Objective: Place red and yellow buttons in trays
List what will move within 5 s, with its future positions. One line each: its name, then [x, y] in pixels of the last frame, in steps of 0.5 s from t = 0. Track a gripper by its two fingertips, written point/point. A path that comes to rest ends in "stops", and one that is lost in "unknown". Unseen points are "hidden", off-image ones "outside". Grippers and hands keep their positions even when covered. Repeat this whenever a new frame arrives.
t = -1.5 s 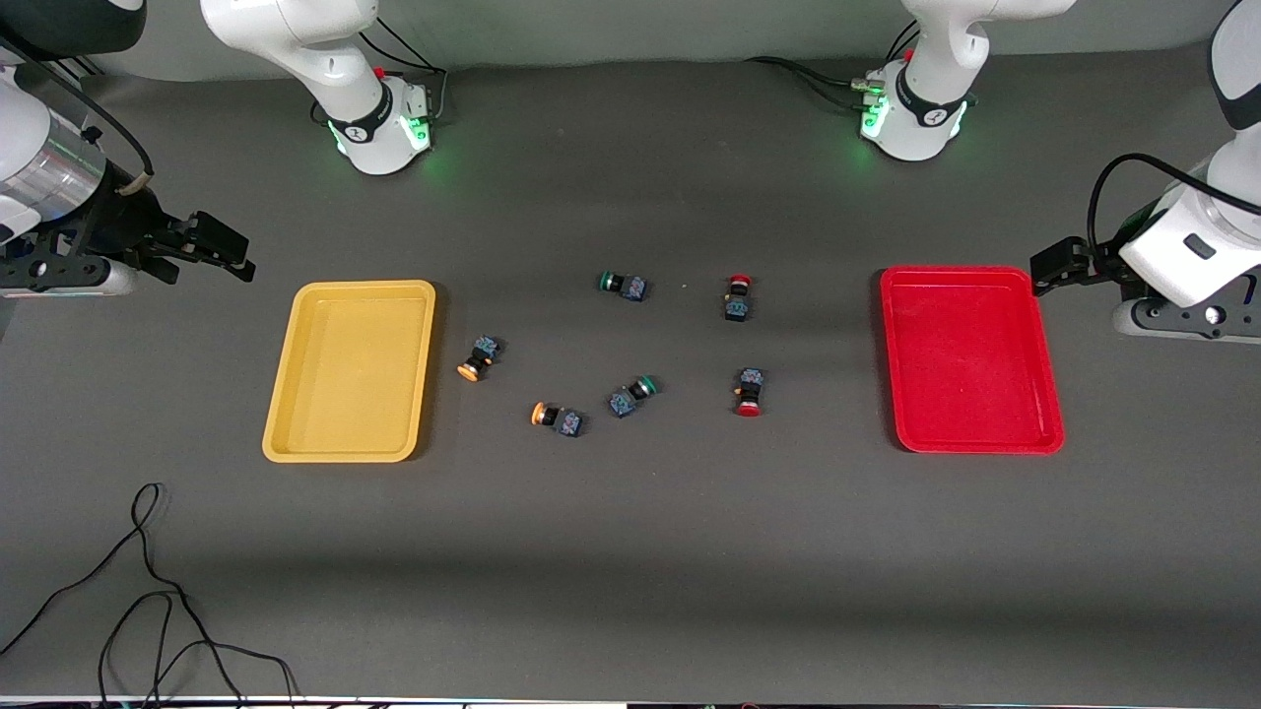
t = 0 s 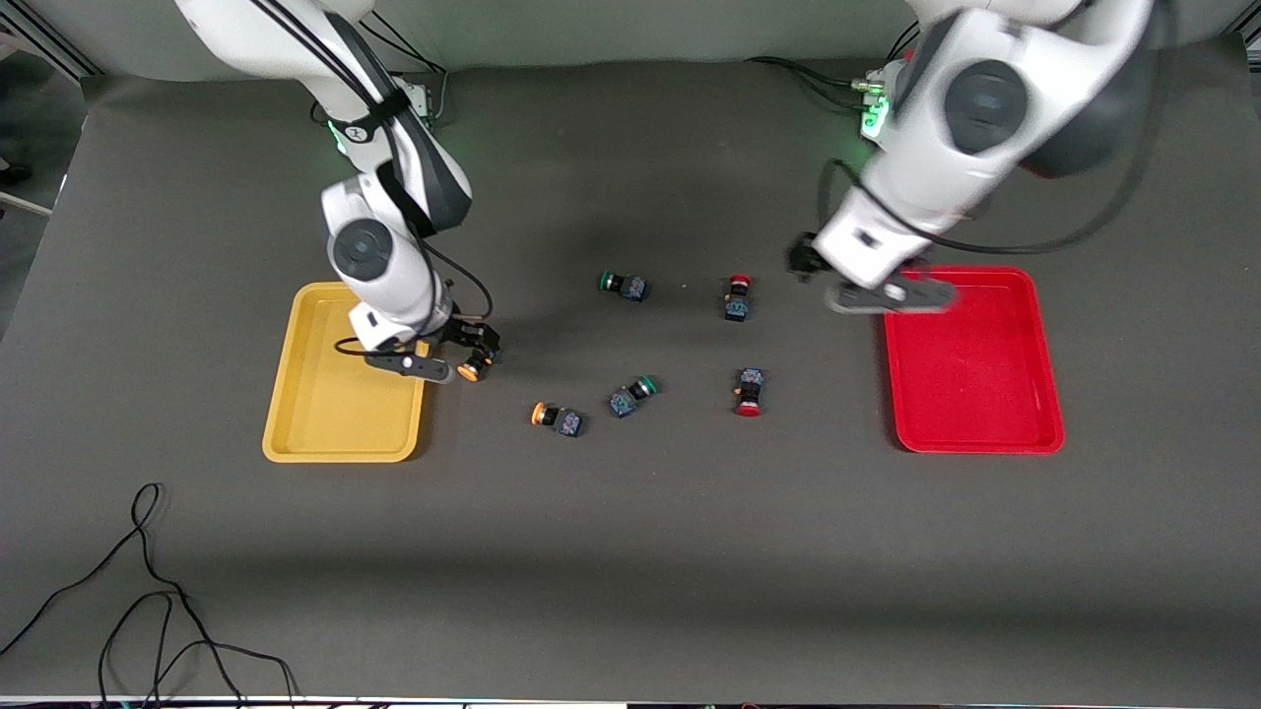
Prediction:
yellow button: [479, 358] [479, 359] [481, 362] [481, 362] [481, 362] [481, 362] [461, 361] [372, 357] [360, 363] [362, 370] [364, 377]
red button: [737, 297] [737, 297] hidden hidden hidden [847, 288] [998, 310] [951, 349] [943, 356] stops
robot's left gripper: [802, 276]/[870, 275] [727, 261]/[788, 261] [727, 299]/[778, 298] [717, 311]/[758, 311] [732, 321]/[754, 320] [822, 320]/[850, 317] [1004, 334]/[1031, 332] [939, 366]/[962, 366] [950, 370]/[1000, 369] [1009, 360]/[1080, 357] [808, 366]/[872, 356]
robot's right gripper: [436, 340]/[486, 351] [456, 350]/[501, 364] [467, 362]/[491, 370] [412, 368]/[414, 369] [415, 356]/[446, 367] [459, 359]/[504, 373] [470, 370]/[486, 375] [356, 366]/[374, 371] [396, 369]/[443, 389] [530, 417]/[575, 440] [531, 426]/[575, 448]

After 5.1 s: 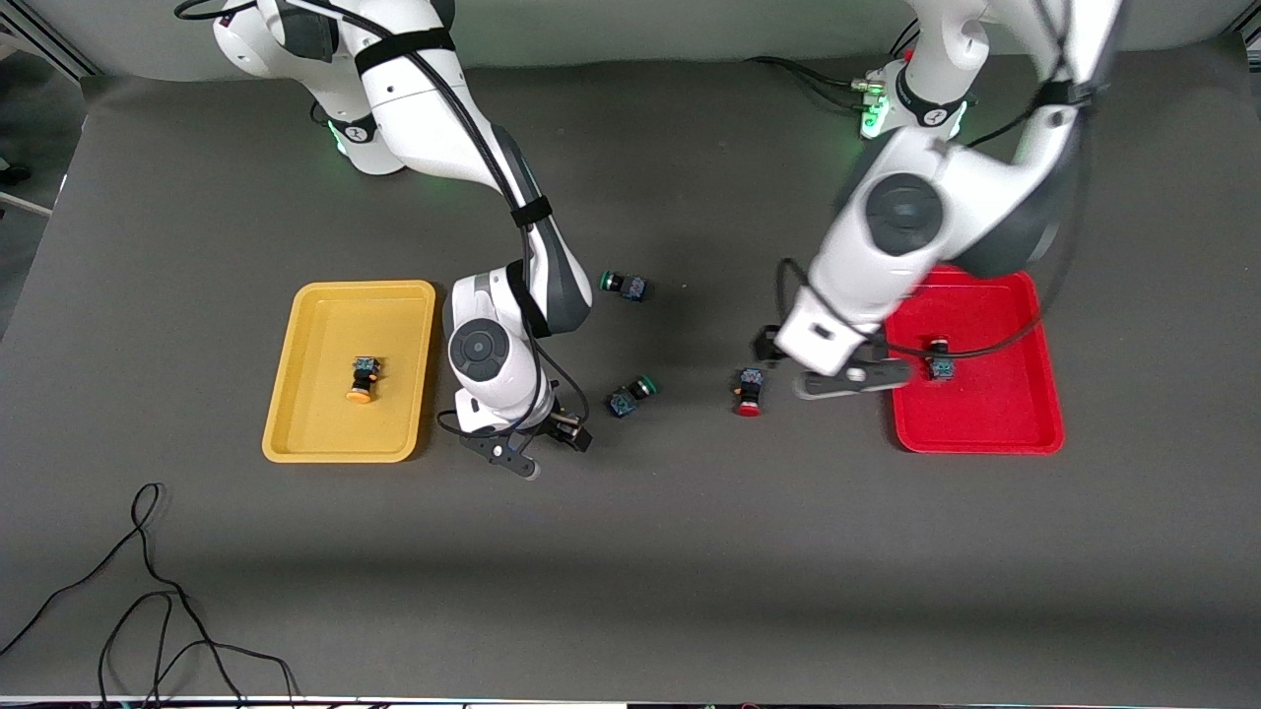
yellow button: [558, 418] [558, 418] [558, 418] [558, 418] [556, 418] [454, 421] [378, 410] [372, 414] stops
red button: [749, 392] hidden hidden hidden hidden [1013, 337] [1026, 354] [1012, 361] [1001, 366] stops
robot's left gripper: [777, 363]/[840, 354] [732, 399]/[786, 394] [730, 397]/[768, 394] [742, 406]/[761, 404] [800, 377]/[822, 372] [995, 354]/[1019, 351] [1026, 365]/[1046, 364] [1002, 366]/[1025, 366] [1101, 335]/[1174, 333] [1107, 286]/[1189, 290] [1032, 288]/[1115, 293]
robot's right gripper: [531, 424]/[576, 446] [530, 419]/[576, 438] [532, 414]/[579, 431] [529, 411]/[577, 427] [528, 415]/[568, 429] [435, 418]/[478, 429] [344, 403]/[394, 413] [302, 400]/[357, 413] [194, 376]/[256, 383] [145, 334]/[213, 335] [136, 321]/[206, 322]

